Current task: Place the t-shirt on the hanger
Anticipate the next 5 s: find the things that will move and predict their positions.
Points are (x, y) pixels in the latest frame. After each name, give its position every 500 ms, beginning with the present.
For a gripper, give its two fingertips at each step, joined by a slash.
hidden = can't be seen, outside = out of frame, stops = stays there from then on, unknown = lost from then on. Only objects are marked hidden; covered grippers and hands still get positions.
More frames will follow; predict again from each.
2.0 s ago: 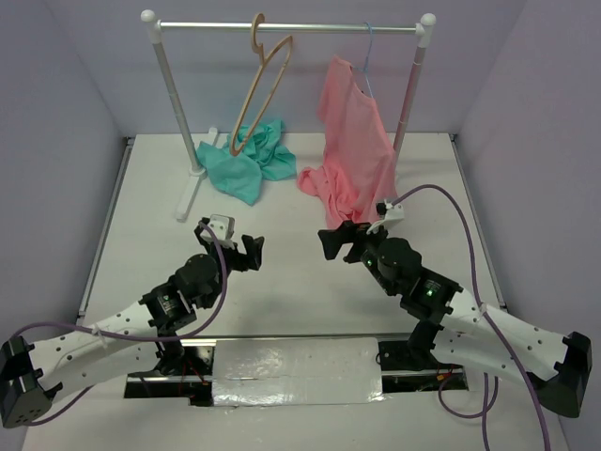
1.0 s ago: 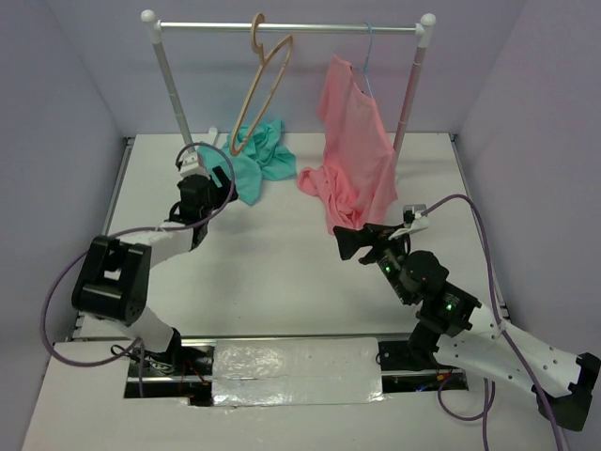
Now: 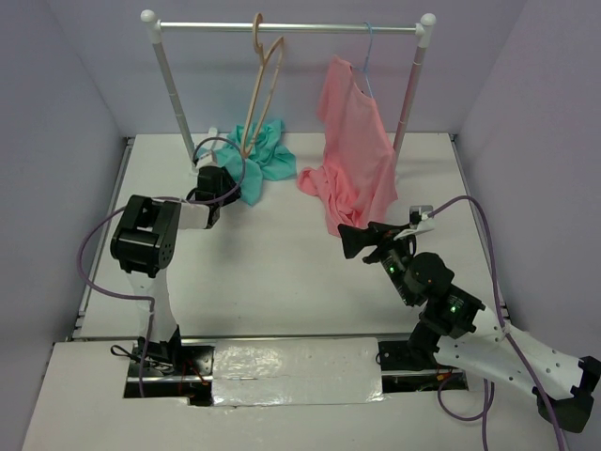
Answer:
teal t-shirt: (250, 163) (257, 189) (264, 251) (266, 269) (265, 268) (265, 267) (265, 266) (267, 265) (286, 270) (303, 274) (295, 278)
robot's left gripper: (230, 190)/(238, 186) (246, 224)/(246, 224) (243, 254)/(260, 253) (233, 264)/(255, 262) (240, 254)/(240, 254) (222, 240)/(250, 242) (246, 289)/(270, 301) (264, 298)/(264, 298) (262, 252)/(262, 252) (258, 248)/(258, 248) (225, 253)/(233, 253)
robot's right gripper: (339, 223)/(368, 221) (331, 228)/(359, 224) (321, 232)/(349, 225) (292, 262)/(314, 252) (289, 281)/(306, 275) (287, 281)/(308, 274) (298, 285)/(321, 279) (302, 293)/(322, 288) (308, 262)/(308, 262) (333, 245)/(333, 245) (313, 252)/(332, 247)

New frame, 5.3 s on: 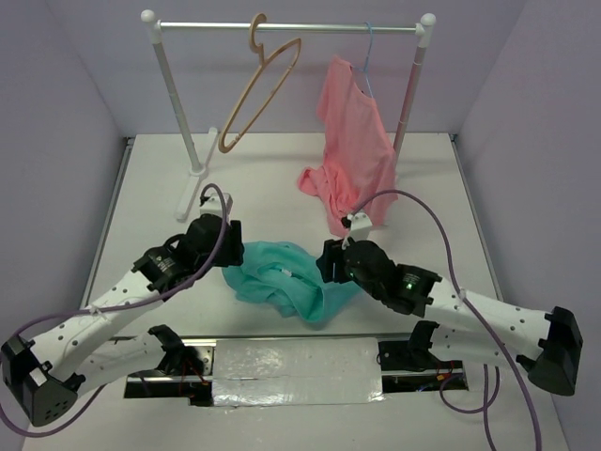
teal t-shirt: (291, 281) (291, 281) (291, 281) (291, 281) (294, 279) (297, 278) (292, 271) (289, 266) (287, 261) (290, 266) (290, 266)
robot's left gripper: (222, 246)/(244, 247) (245, 261)/(267, 268) (248, 266)/(266, 272) (258, 268)/(258, 268) (258, 257)/(258, 257) (260, 258)/(260, 258) (251, 247)/(251, 247) (248, 256)/(248, 256) (242, 224)/(268, 228) (218, 122)/(249, 127) (208, 101)/(236, 110)
robot's right gripper: (317, 260)/(336, 256) (318, 285)/(336, 280) (317, 284)/(335, 279) (319, 283)/(338, 278) (313, 287)/(331, 282) (310, 296)/(327, 293) (324, 276)/(324, 276) (331, 249)/(331, 249) (317, 261)/(317, 261) stops

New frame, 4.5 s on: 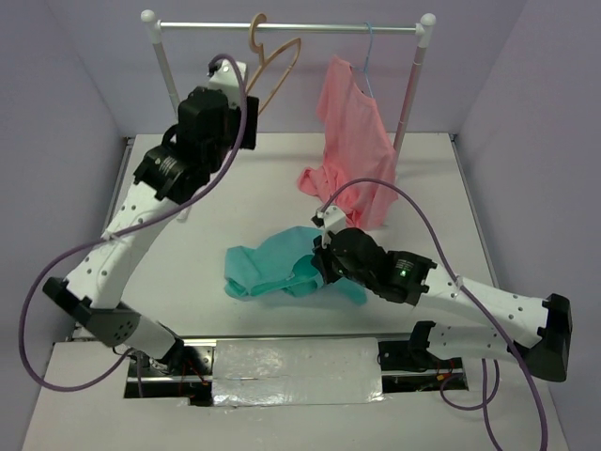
robot's left gripper: (219, 115)/(250, 121) (210, 103)/(238, 112) (205, 108)/(232, 114) (204, 95)/(234, 98) (254, 101)/(287, 105) (264, 116)/(296, 117) (259, 114)/(292, 114) (258, 110)/(292, 110) (265, 105)/(297, 106) (263, 110)/(282, 112) (263, 104)/(264, 105)

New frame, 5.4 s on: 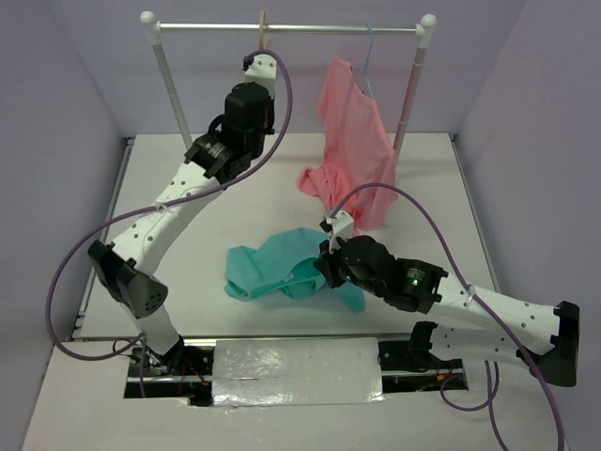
teal t-shirt: (290, 267) (290, 267) (296, 265) (303, 260) (305, 258) (304, 257) (313, 263) (318, 270) (323, 273) (332, 279) (337, 288)
wooden hanger: (262, 86) (236, 87) (238, 186) (240, 252) (243, 271) (252, 262) (269, 262) (284, 264) (294, 267) (304, 277) (310, 287)
robot's left gripper: (256, 106)/(258, 106) (228, 113)/(230, 113) (229, 221)/(231, 222) (208, 266)/(209, 267) (211, 284)/(212, 286) (218, 275)/(220, 277) (242, 273)/(243, 275) (253, 274)/(254, 276) (258, 274)/(258, 276) (262, 283)/(263, 285) (269, 294)/(269, 296)
robot's right gripper: (315, 261)/(315, 261) (315, 261)/(315, 261) (323, 240)/(323, 240) (333, 218)/(333, 218) (332, 220)/(332, 220) (330, 221)/(330, 221) (323, 220)/(323, 220) (307, 244)/(307, 244) (296, 257)/(311, 241) (329, 253)/(350, 227) (317, 288)/(326, 256)

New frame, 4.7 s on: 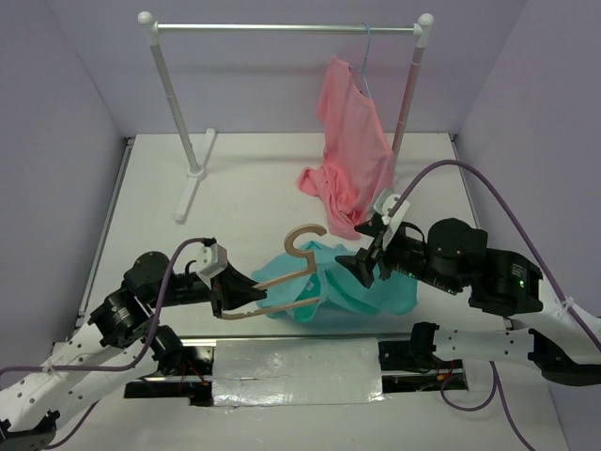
teal t-shirt: (335, 284) (338, 289) (345, 299) (340, 297) (336, 293) (338, 294) (339, 294) (332, 285) (318, 273) (304, 268) (290, 262)
wooden hanger: (308, 283) (311, 289) (314, 299) (314, 271) (321, 249) (323, 248) (328, 250) (328, 248) (320, 243) (311, 241) (301, 249)
robot's left gripper: (267, 290)/(267, 292) (268, 294)/(268, 296) (269, 299)/(269, 301) (235, 219)/(254, 246) (254, 252)/(272, 265) (287, 267)/(307, 279) (307, 269)/(308, 270) (261, 215)/(261, 215) (242, 188)/(242, 188) (228, 184)/(228, 184) (220, 178)/(220, 178)
robot's right gripper: (330, 256)/(349, 226) (315, 296)/(321, 264) (315, 293)/(316, 290) (320, 269)/(321, 267) (327, 244)/(329, 242) (326, 244)/(328, 242) (329, 245)/(331, 243) (337, 245)/(339, 244) (329, 242)/(331, 240) (319, 241)/(321, 238) (308, 253)/(310, 251)

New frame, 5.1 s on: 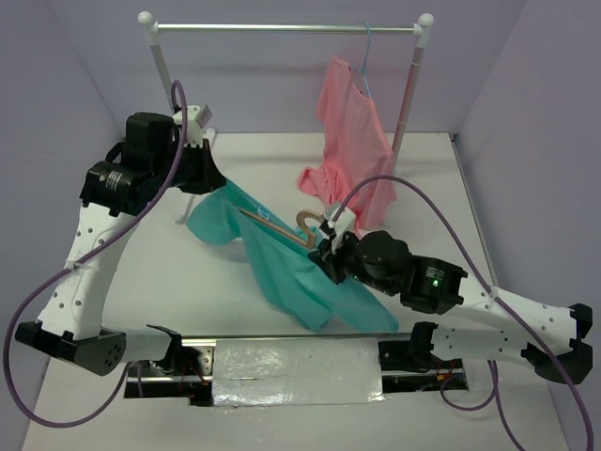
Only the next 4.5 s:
teal t-shirt: (288, 261) (304, 274) (312, 280) (311, 283) (312, 286) (316, 290) (321, 290) (313, 280) (303, 271) (300, 270)
wooden hanger: (300, 251) (301, 252) (306, 255) (313, 263) (316, 273) (322, 281) (327, 275) (320, 256) (311, 241) (309, 239)
robot's left gripper: (222, 179)/(222, 179) (266, 208)/(266, 208) (269, 214)/(287, 228) (235, 206)/(253, 227) (255, 233)/(265, 259) (275, 274)/(275, 275) (279, 267)/(280, 269) (275, 263)/(276, 265) (260, 247)/(261, 249) (266, 254)/(267, 256)
robot's right gripper: (309, 254)/(311, 251) (308, 254)/(310, 252) (311, 251)/(313, 249) (319, 264)/(320, 262) (320, 274)/(321, 271) (325, 280)/(327, 277) (342, 269)/(348, 261) (358, 264)/(373, 250) (365, 250)/(386, 236) (328, 246)/(346, 220)

